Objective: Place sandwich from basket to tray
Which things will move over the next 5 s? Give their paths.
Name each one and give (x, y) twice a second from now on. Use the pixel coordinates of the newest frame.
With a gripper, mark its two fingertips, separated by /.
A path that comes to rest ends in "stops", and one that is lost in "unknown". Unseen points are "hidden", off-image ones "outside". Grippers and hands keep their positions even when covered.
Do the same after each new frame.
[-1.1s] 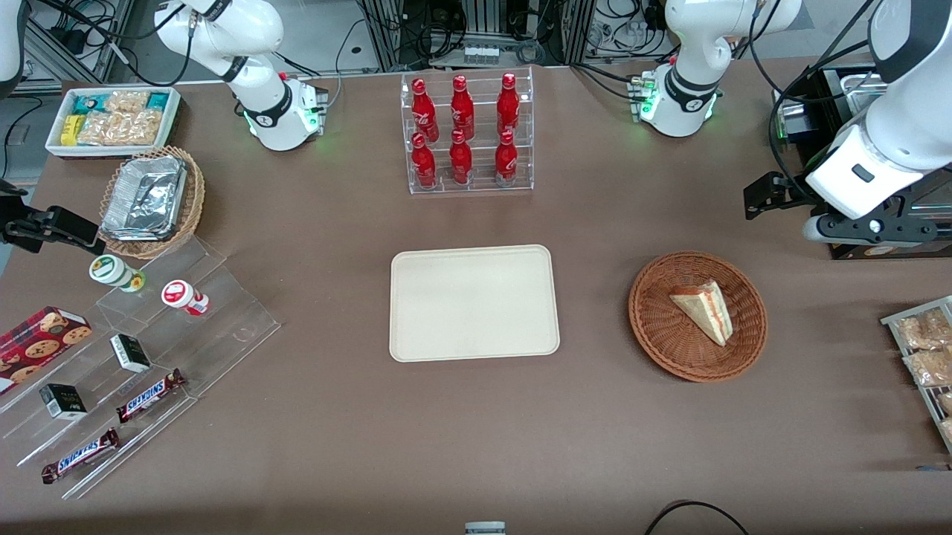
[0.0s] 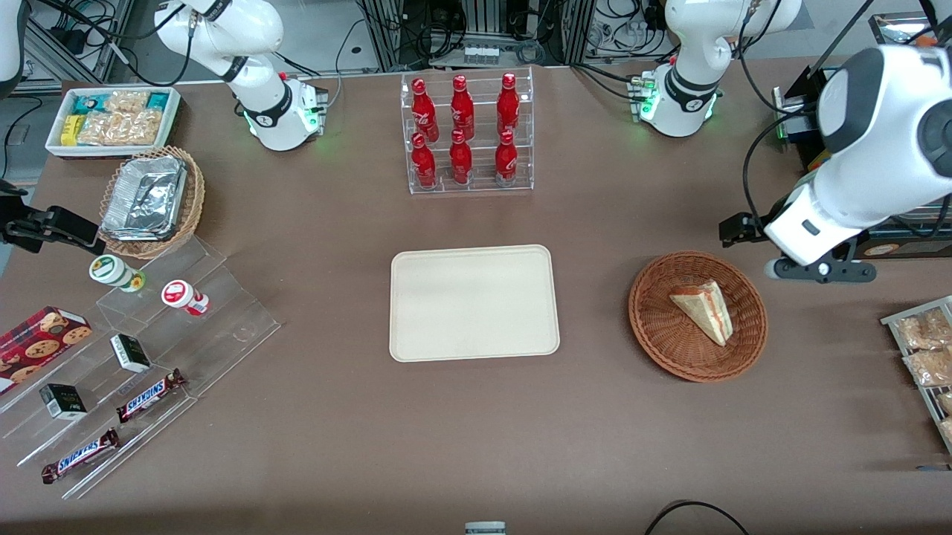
triangular sandwich: (705, 309) (705, 309) (705, 309) (705, 309) (705, 309) (705, 309) (705, 309) (707, 311) (694, 315) (637, 319) (556, 322)
gripper: (726, 243)/(780, 245) (717, 256)/(769, 258) (713, 264)/(762, 264) (704, 286)/(746, 276) (708, 301)/(742, 280) (701, 308)/(731, 284) (694, 309)/(722, 284) (698, 305)/(711, 293) (698, 304)/(704, 299) (641, 301)/(648, 298) (551, 303)/(558, 301)

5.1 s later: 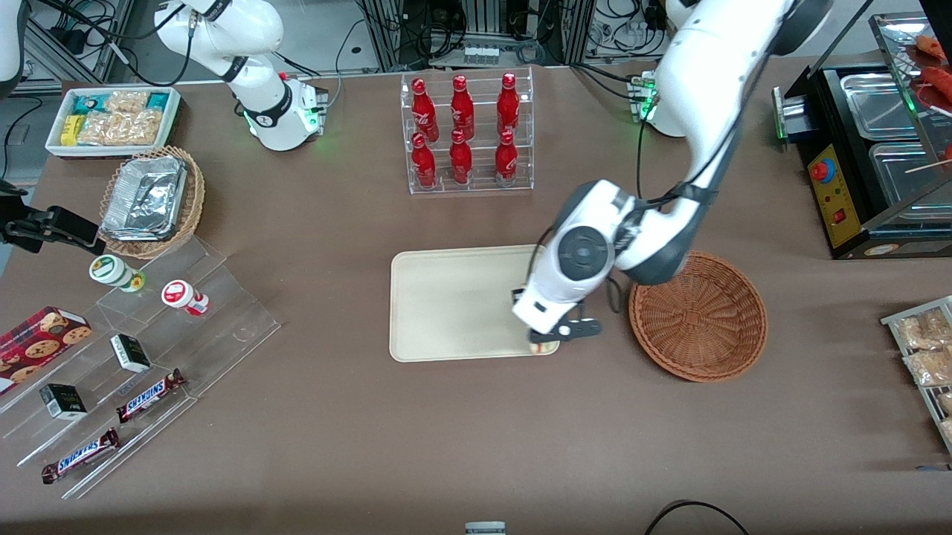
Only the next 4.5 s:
triangular sandwich: (540, 322) (488, 309) (476, 305) stops
gripper: (538, 302)/(545, 301) (482, 290)/(489, 289) (472, 289)/(479, 288) (470, 286)/(477, 284) (458, 291)/(483, 286) (448, 291)/(489, 283) (483, 296)/(530, 288) (568, 315)/(619, 311) (653, 297)/(706, 301) (736, 250)/(794, 259)

